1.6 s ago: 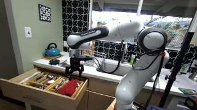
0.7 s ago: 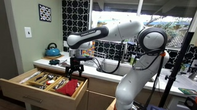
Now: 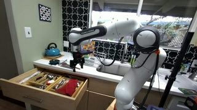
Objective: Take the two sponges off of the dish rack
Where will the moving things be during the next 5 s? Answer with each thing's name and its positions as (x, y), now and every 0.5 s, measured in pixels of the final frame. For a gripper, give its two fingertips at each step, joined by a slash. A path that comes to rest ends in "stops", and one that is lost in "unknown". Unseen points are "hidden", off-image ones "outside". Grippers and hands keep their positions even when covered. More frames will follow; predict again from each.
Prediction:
green sponge: (87, 57) (87, 57) (87, 57) (87, 57) (87, 57) (87, 57) (87, 57) (86, 57) (86, 55) (85, 54) (82, 54)
gripper: (82, 68)/(75, 72) (82, 61)/(79, 64) (81, 60)/(79, 63) (85, 53)/(82, 58) (91, 53)/(87, 57) (88, 54)/(84, 57) (86, 55)/(85, 56) (86, 54)/(85, 54) (86, 52)/(85, 52) (85, 50)/(84, 50) (83, 50)/(82, 50)

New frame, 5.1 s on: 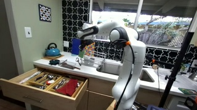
green sponge: (81, 54) (86, 61) (89, 65) (87, 67) (87, 68) stops
gripper: (82, 51)/(81, 51) (88, 57)/(88, 57) (90, 63)/(89, 63) (87, 64)/(87, 64) (88, 62)/(85, 64) (89, 60)/(84, 61) (90, 52)/(86, 54) (89, 51)/(85, 54) (89, 53)/(86, 55) (88, 54)/(85, 57) (87, 56)/(86, 56)

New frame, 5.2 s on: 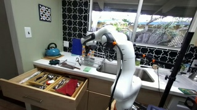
white sponge: (87, 58) (86, 54) (87, 50) (87, 58) (89, 64) (89, 66) (87, 66) (87, 66) (86, 66) (86, 66) (88, 67)
gripper: (87, 56)/(86, 56) (86, 51)/(86, 51) (87, 47)/(86, 48) (86, 53)/(86, 53) (89, 61)/(89, 61) (89, 63)/(89, 63) (88, 63)/(88, 63) (87, 62)/(87, 62) (87, 62)/(87, 62) (88, 62)/(87, 62) (90, 62)/(87, 62)

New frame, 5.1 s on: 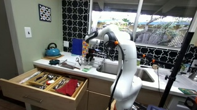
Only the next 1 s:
gripper: (90, 61)/(87, 62) (91, 59)/(86, 59) (93, 53)/(88, 53)

